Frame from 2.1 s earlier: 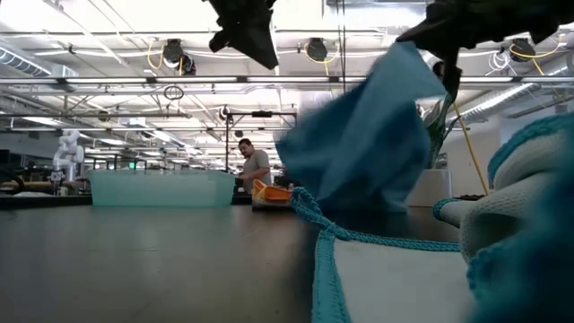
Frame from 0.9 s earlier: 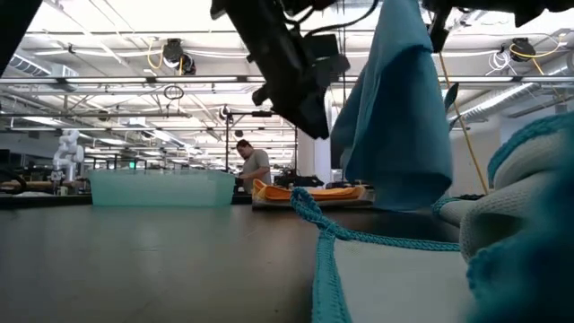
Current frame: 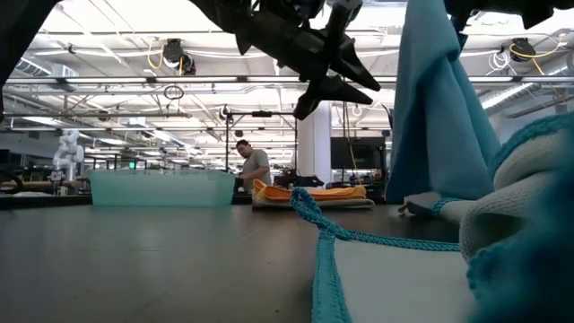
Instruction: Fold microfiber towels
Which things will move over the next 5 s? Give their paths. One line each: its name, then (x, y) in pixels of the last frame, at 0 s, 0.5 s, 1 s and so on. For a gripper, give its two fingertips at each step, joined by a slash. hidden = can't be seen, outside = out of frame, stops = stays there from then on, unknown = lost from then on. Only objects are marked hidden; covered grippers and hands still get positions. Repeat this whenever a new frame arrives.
blue microfiber towel: (439, 117) (419, 95) (402, 74) (416, 76) (403, 77) (415, 77) (415, 77) (411, 76) (399, 70) (412, 74) (402, 85)
robot's left gripper: (370, 99)/(377, 87) (384, 79)/(390, 66) (345, 108)/(354, 106) (355, 104)/(363, 101) (351, 105)/(359, 103) (359, 103)/(367, 100) (355, 114)/(364, 109) (349, 117)/(368, 107) (347, 122)/(369, 116) (349, 113)/(371, 108) (362, 106)/(366, 104)

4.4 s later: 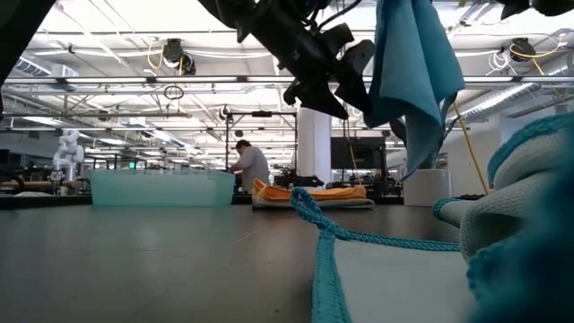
blue microfiber towel: (414, 72) (404, 83) (393, 95) (376, 113) (360, 119) (347, 104) (338, 87) (331, 74) (288, 78) (272, 106) (289, 146)
robot's left gripper: (348, 115)/(370, 109) (360, 105)/(371, 101) (339, 93)/(339, 93) (297, 43)/(297, 43) (291, 42)/(291, 42) (291, 41)/(291, 41) outside (226, 3)/(226, 3) outside (177, 32)/(177, 32) (158, 42)/(158, 42)
robot's right gripper: outside outside outside outside (397, 63)/(397, 67) (398, 57)/(399, 64) outside outside outside (330, 19)/(330, 19) (388, 23)/(388, 23)

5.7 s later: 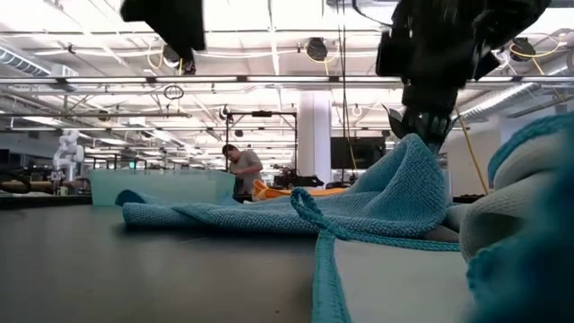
blue microfiber towel: (314, 202) (314, 202) (314, 202) (309, 207) (303, 212) (303, 212) (303, 212) (287, 212) (272, 212) (265, 212) (265, 212)
robot's left gripper: (191, 63)/(202, 54) (216, 87)/(228, 86) (219, 93)/(229, 92) (219, 94)/(229, 94) (218, 134)/(230, 134) (222, 176)/(234, 176) (226, 210)/(226, 210) (217, 190)/(217, 190) (224, 164)/(224, 164) (224, 163)/(225, 162) (214, 167)/(215, 167)
robot's right gripper: (411, 75)/(407, 98) (381, 167)/(381, 168) (401, 215)/(401, 215) (398, 217)/(398, 217) (393, 136)/(393, 136) (393, 95)/(393, 95) (383, 88)/(383, 88) (393, 79)/(393, 79) (432, 120)/(432, 120) (462, 121)/(462, 121) (398, 162)/(411, 186)

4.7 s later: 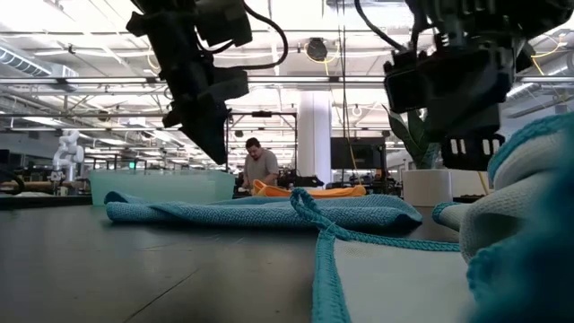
blue microfiber towel: (265, 212) (265, 212) (265, 212) (266, 209) (267, 206) (273, 202) (273, 191) (274, 179) (291, 194) (294, 157) (306, 160)
robot's left gripper: (223, 163)/(223, 163) (212, 167)/(213, 167) (213, 167)/(213, 167) (213, 167)/(214, 167) (214, 167)/(214, 167) (214, 167)/(214, 167) (213, 168)/(213, 168) (226, 124)/(227, 124) (230, 147)/(231, 147) (262, 145)/(263, 144) (302, 42)/(303, 40)
robot's right gripper: (430, 133)/(431, 137) (374, 179)/(395, 212) (415, 204)/(438, 228) (368, 189)/(386, 211) (348, 174)/(359, 191) (336, 161)/(340, 168) (313, 74)/(313, 74) (327, 120)/(327, 120) (346, 147)/(346, 147) (314, 32)/(314, 32) (311, 43)/(311, 43)

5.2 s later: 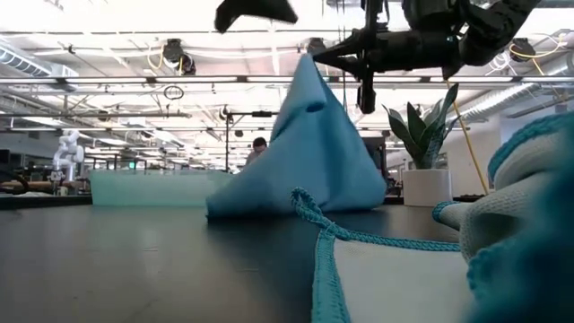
blue microfiber towel: (310, 161) (311, 166) (313, 167) (316, 164) (317, 161) (317, 161) (317, 161) (318, 161) (319, 159) (320, 157) (321, 151)
robot's left gripper: (297, 24)/(298, 22) (305, 77)/(306, 76) (337, 98)/(338, 97) (287, 101)/(289, 101) (273, 99)/(274, 99) (303, 99)/(305, 98) (299, 107)/(309, 101) (307, 103)/(316, 102) (307, 111)/(314, 111) (305, 101)/(313, 100) (276, 39)/(283, 36)
robot's right gripper: (313, 58)/(313, 58) (316, 73)/(316, 73) (318, 78)/(318, 78) (315, 72)/(315, 72) (316, 73)/(316, 73) (317, 72)/(317, 72) (317, 69)/(317, 69) (317, 69)/(317, 69) (317, 62)/(317, 62) (317, 47)/(317, 47) (321, 46)/(321, 46)

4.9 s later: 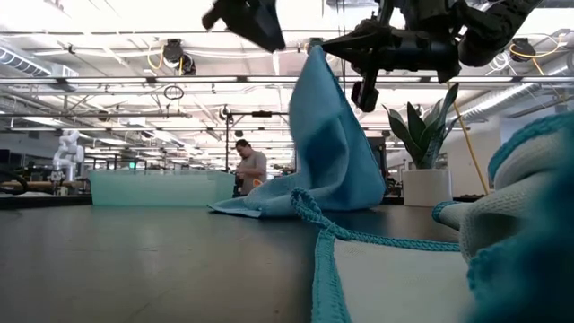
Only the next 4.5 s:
blue microfiber towel: (321, 152) (319, 150) (319, 150) (317, 137) (288, 111) (226, 84) (246, 99) (251, 86) (255, 71) (269, 61)
gray towel with teal trim: (480, 242) (480, 242) (480, 242) (480, 242) (480, 242) (480, 242) (480, 242) (491, 227) (503, 212) (511, 201)
robot's left gripper: (277, 52)/(285, 49) (297, 53)/(304, 47) (312, 47)/(318, 39) (319, 61)/(325, 56) (279, 16)/(279, 16) outside outside outside outside outside
robot's right gripper: (321, 47)/(321, 47) (319, 44)/(319, 44) (319, 44)/(319, 44) (319, 23)/(319, 23) (321, 32)/(321, 32) (431, 66)/(431, 66) (496, 111)/(496, 111) outside (479, 120)/(479, 120) (338, 92)/(339, 104)

